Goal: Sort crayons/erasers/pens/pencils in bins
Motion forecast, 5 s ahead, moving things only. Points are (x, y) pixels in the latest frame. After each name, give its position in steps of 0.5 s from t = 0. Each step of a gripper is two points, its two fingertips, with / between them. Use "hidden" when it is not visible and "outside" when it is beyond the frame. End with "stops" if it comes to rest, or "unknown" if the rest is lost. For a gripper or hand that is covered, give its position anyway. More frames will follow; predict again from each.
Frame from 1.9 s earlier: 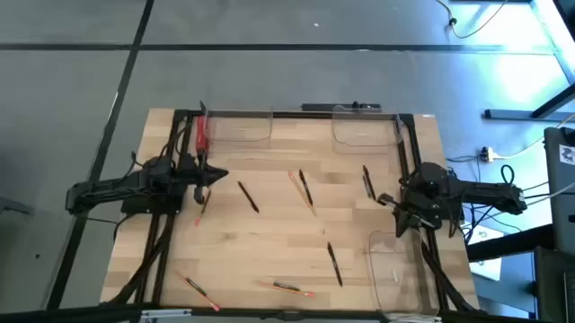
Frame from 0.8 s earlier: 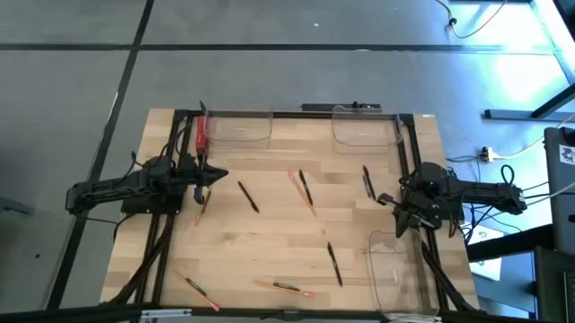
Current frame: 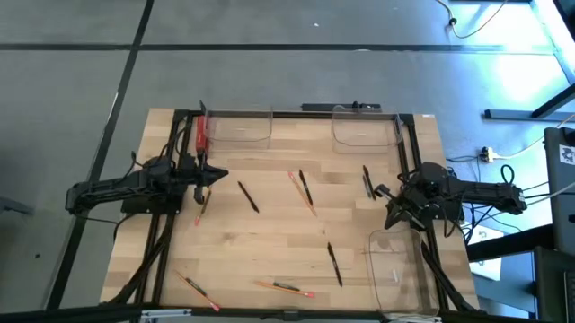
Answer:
robot's left gripper: (229, 173)/(229, 173) (214, 154)/(214, 154) (231, 133)/(231, 133) (245, 145)/(245, 145) (226, 160)/(226, 160) (230, 172)/(230, 172) (226, 199)/(227, 200) (210, 206)/(214, 208) (197, 222)/(202, 224) stops
robot's right gripper: (385, 229)/(385, 228) (376, 219)/(375, 218) (384, 212)/(383, 211) (387, 195)/(387, 194) (376, 190)/(375, 190) stops

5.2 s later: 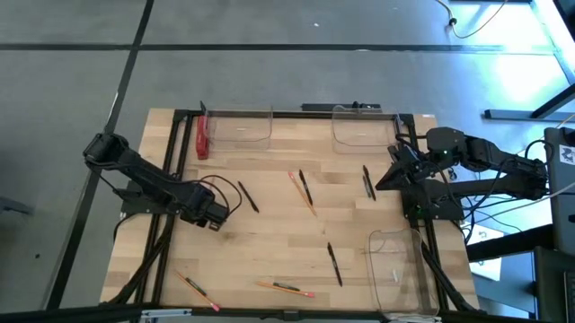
orange pencil: (206, 200) (206, 200) (206, 200) (206, 200) (210, 191) (218, 177) (226, 162) (234, 143) (241, 123) stops
robot's left gripper: (194, 221)/(198, 222) (193, 221)/(197, 222) (195, 222)/(197, 223) (196, 222)/(196, 222) (198, 222)/(198, 222) (205, 212)/(205, 212) (216, 180)/(217, 180) (218, 142)/(218, 143) (220, 127)/(220, 127) stops
robot's right gripper: (375, 189)/(375, 188) (375, 189)/(375, 188) (375, 189)/(375, 188) (375, 189)/(375, 188) (375, 189)/(375, 188) (375, 189)/(375, 188) (375, 189)/(375, 188) (375, 189)/(375, 188) (370, 176)/(369, 175) (370, 175)/(369, 174) (367, 162)/(367, 161)

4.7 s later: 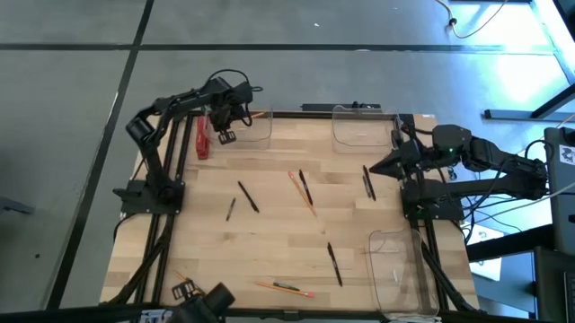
robot's left gripper: (218, 130)/(218, 130) (220, 129)/(220, 129) (222, 127)/(222, 127) (222, 131)/(222, 131) (223, 134)/(223, 135) (223, 133)/(224, 136) (226, 123)/(228, 126) (237, 118)/(239, 121) (249, 143)/(252, 147) (260, 155)/(261, 159) (262, 164)/(263, 168)

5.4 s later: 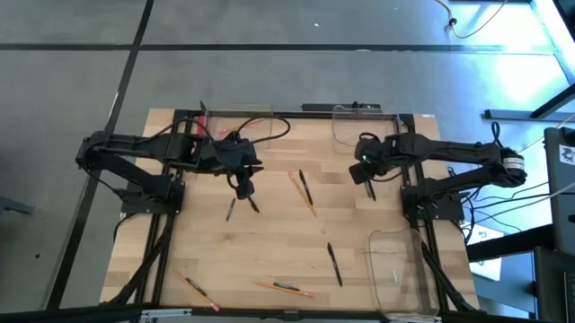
black pen: (369, 182) (369, 182) (369, 182) (370, 182) (371, 182) (371, 183) (374, 185) (375, 182) (371, 162) (368, 141) (363, 135)
robot's right gripper: (365, 172)/(371, 169) (365, 170)/(372, 167) (364, 173)/(372, 171) (364, 171)/(371, 169) (362, 173)/(369, 170) (364, 173)/(367, 172) (364, 174)/(366, 172) (365, 175)/(368, 173) (360, 164)/(363, 162) (355, 129)/(356, 126) (347, 128)/(348, 125)

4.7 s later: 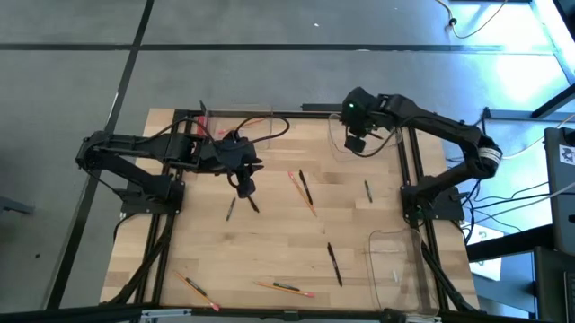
black pen: (367, 133) (361, 136) (358, 136) (353, 138) stops
robot's right gripper: (351, 127)/(353, 124) (345, 133)/(346, 130) (344, 135)/(345, 131) (344, 136)/(345, 130) (346, 134)/(350, 127) (358, 154)/(362, 148) (366, 177)/(371, 174) (369, 183)/(374, 180) (367, 186)/(372, 184) (365, 186)/(373, 182) (366, 192)/(373, 188)

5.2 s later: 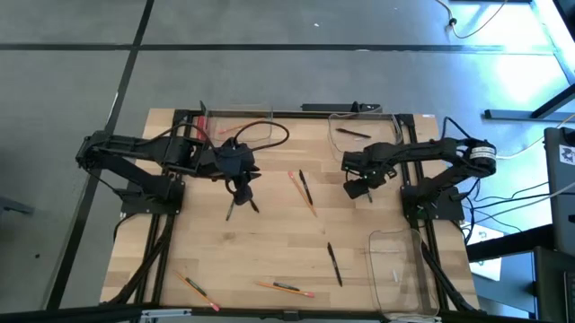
robot's right gripper: (364, 191)/(371, 188) (364, 194)/(371, 189) (364, 193)/(367, 191) (365, 192)/(366, 191) (361, 190)/(362, 189) (368, 200)/(369, 199) (396, 245)/(398, 243) (395, 273)/(396, 271) (395, 267)/(397, 265) (397, 264)/(398, 262) (396, 269)/(400, 263)

